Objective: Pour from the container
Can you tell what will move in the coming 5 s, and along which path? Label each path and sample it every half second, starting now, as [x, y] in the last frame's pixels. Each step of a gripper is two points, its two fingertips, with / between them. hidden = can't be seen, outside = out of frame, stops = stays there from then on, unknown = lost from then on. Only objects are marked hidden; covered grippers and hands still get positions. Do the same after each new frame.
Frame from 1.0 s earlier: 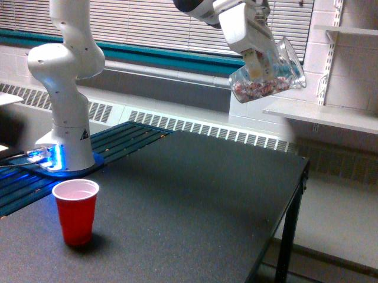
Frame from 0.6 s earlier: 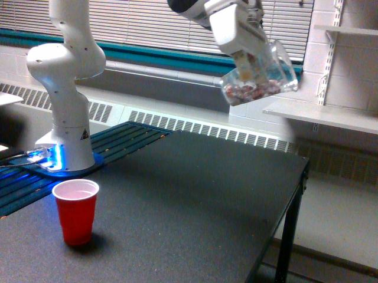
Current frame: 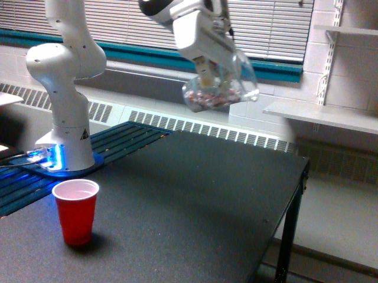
clear plastic container with candies: [220, 84] [176, 105] [138, 127] [107, 130] [81, 130] [71, 132] [66, 134] [61, 132] [55, 128] [48, 124] [45, 121]
gripper: [218, 94]/[220, 95] [177, 111]/[179, 112] [138, 132]/[140, 133] [105, 133]/[108, 134] [80, 134]/[83, 134] [69, 134]/[72, 135] [62, 136]/[65, 136] [58, 135]/[61, 136] [52, 131]/[55, 132] [42, 125]/[46, 126] [40, 120]/[43, 121]

